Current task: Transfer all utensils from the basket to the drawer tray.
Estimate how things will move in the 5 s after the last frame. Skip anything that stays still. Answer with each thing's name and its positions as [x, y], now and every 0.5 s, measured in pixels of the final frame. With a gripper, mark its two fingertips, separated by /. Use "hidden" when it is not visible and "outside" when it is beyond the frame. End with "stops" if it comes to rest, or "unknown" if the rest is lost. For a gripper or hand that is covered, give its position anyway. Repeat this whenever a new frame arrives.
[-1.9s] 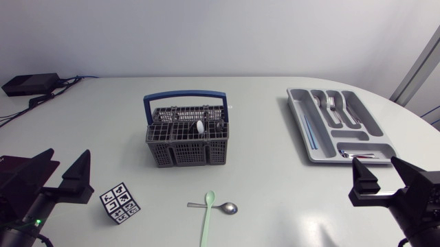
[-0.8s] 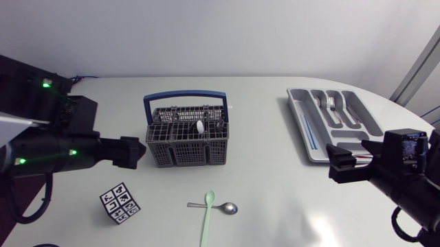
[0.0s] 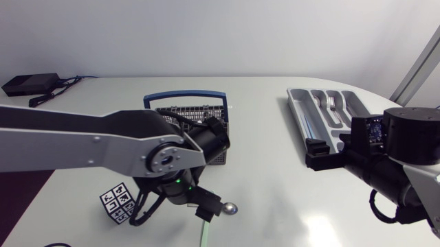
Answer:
mint green plastic spoon: [208, 217] [208, 217] [207, 217] [208, 217] [211, 209] [227, 176] [242, 151] [256, 126] [260, 121] stops
robot's left gripper: [175, 195]/[205, 211] [197, 213]/[217, 223] [199, 217]/[211, 222] [206, 217]/[212, 219] [210, 218]/[210, 218] [236, 167]/[236, 167] [257, 127]/[259, 127] [266, 123]/[268, 123] [268, 126]/[269, 126] [268, 126]/[269, 125] [259, 130]/[276, 127]
robot's right gripper: [304, 142]/[340, 138] [299, 141]/[334, 137] [300, 140]/[334, 137] [300, 141]/[334, 137] [301, 141]/[336, 138] [300, 142]/[334, 139] [292, 138]/[320, 132] [269, 147]/[289, 131] [251, 148]/[267, 136] [255, 142]/[258, 139] [254, 143]/[256, 142]

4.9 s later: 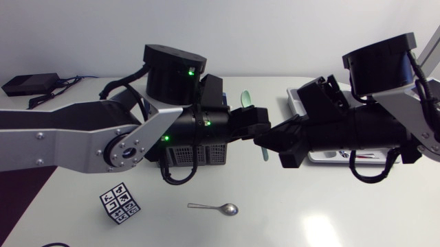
mint green plastic spoon: [255, 123] [276, 125] [322, 130] [356, 135] [365, 143] [364, 151] [364, 153] [364, 153] [364, 153] [364, 153] hidden
steel teaspoon: [217, 208] [217, 208] [217, 208] [217, 208] [217, 208] [217, 208] [217, 208] [217, 209] [222, 210] [237, 183] [251, 136]
robot's left gripper: [263, 127]/[275, 125] [236, 141]/[262, 145] [220, 156]/[239, 175] [222, 159]/[227, 187] [221, 177]/[220, 206] [222, 189]/[220, 217] [221, 201]/[218, 222] [222, 207]/[221, 214] [221, 214]/[221, 214] [242, 182]/[242, 183] [258, 133]/[258, 134]
robot's right gripper: [254, 142]/[256, 141] [276, 142]/[277, 141] [322, 146]/[323, 145] [358, 151]/[359, 149] [372, 149]/[372, 147] [374, 159]/[376, 147] [366, 163]/[369, 143] [352, 173]/[357, 148] [332, 179]/[342, 152] [305, 179]/[318, 152] [266, 158]/[280, 138]

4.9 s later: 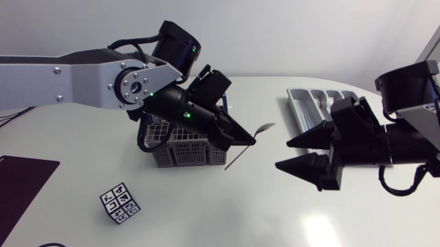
steel teaspoon: [251, 143] [253, 108] [253, 104] [254, 101] [254, 102] [254, 102] [254, 102] [255, 102] [312, 110] [360, 134] [369, 143]
robot's left gripper: [256, 143]/[256, 143] [258, 106]/[258, 106] [258, 100]/[258, 100] [259, 100]/[259, 100] [259, 101]/[259, 101] [259, 101]/[259, 101] [259, 100]/[259, 100] [248, 96]/[258, 96] [199, 102]/[213, 112] [168, 108]/[184, 126] [157, 115]/[173, 134]
robot's right gripper: [274, 168]/[287, 146] [236, 137]/[249, 125] [238, 128]/[242, 124] [240, 126]/[240, 125] [236, 126]/[242, 121] [238, 116]/[243, 111] [241, 112]/[241, 112] [243, 114]/[243, 114] [302, 122]/[302, 122] [355, 142]/[355, 142] [370, 146]/[370, 146]

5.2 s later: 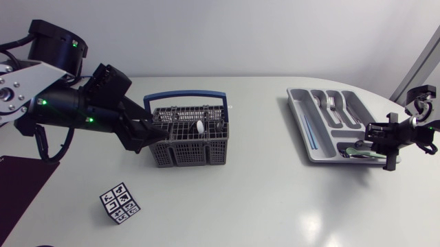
steel teaspoon: [372, 147] [368, 151] [365, 154] stops
shiny metal spoon: [193, 136] [193, 136] [193, 136] hidden hidden hidden hidden hidden hidden [207, 114] [225, 140]
robot's left gripper: [153, 115]/[169, 136] [155, 121]/[172, 142] [174, 122]/[193, 145] [180, 113]/[198, 133] [187, 122]/[196, 132] [191, 127]/[193, 128] [192, 121]/[193, 123] [186, 106]/[187, 108] [181, 90]/[181, 90] [196, 104]/[196, 104] [211, 125]/[211, 125]
robot's right gripper: [371, 152]/[371, 150] [372, 147]/[378, 127] [320, 153]/[330, 131] [292, 157]/[303, 135] [284, 154]/[295, 132] [287, 152]/[299, 129] [288, 156]/[300, 132] [288, 154]/[300, 128] [285, 149]/[299, 122] [259, 139]/[276, 112] [233, 143]/[250, 117]

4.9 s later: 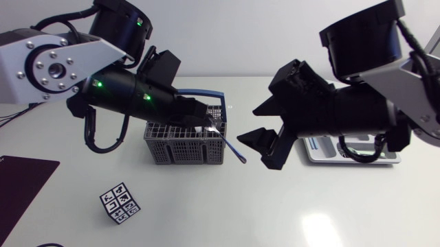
shiny metal spoon: [223, 139] [228, 143] [229, 142] [242, 142] [273, 144] [330, 148] [358, 154] [367, 155] stops
robot's left gripper: [209, 122]/[209, 122] [211, 125]/[211, 125] [212, 127]/[212, 127] [205, 123]/[220, 120] [186, 100]/[211, 93] [178, 109]/[203, 108] [180, 114]/[204, 115] [182, 119]/[207, 120] [185, 128]/[208, 130] [188, 125]/[204, 126] [195, 123]/[203, 123]
robot's right gripper: [237, 142]/[254, 114] [217, 147]/[228, 129] [216, 138]/[218, 135] [217, 143]/[217, 143] [258, 149]/[258, 149] [327, 150]/[328, 149] [355, 157]/[355, 156] [360, 152]/[360, 145] [352, 138]/[358, 118] [311, 139]/[321, 117] [295, 149]/[305, 127]

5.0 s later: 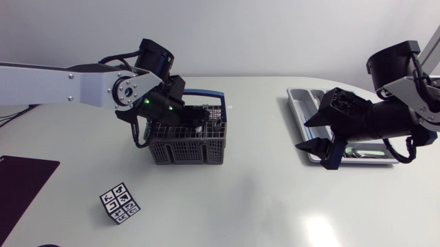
white plastic spoon: [198, 132] [198, 132] [198, 113] [197, 111] [212, 134] [228, 173] [235, 191] [240, 190] [272, 163] [337, 140] hidden
robot's left gripper: [195, 123]/[203, 123] [199, 124]/[201, 124] [200, 108]/[201, 108] [188, 83]/[189, 83] [208, 123]/[208, 123] [228, 169]/[228, 169] [232, 186]/[232, 186] [227, 163]/[240, 186] [199, 113]/[225, 125] [194, 119]/[220, 131] [187, 116]/[214, 128]
robot's right gripper: [295, 149]/[305, 127] [292, 152]/[301, 129] [285, 152]/[294, 128] [280, 152]/[291, 125] [250, 165]/[258, 132] [233, 217]/[231, 177] [230, 206]/[230, 198] [230, 206]/[230, 205] [269, 167]/[269, 167] [333, 145]/[333, 145] [360, 147]/[360, 147]

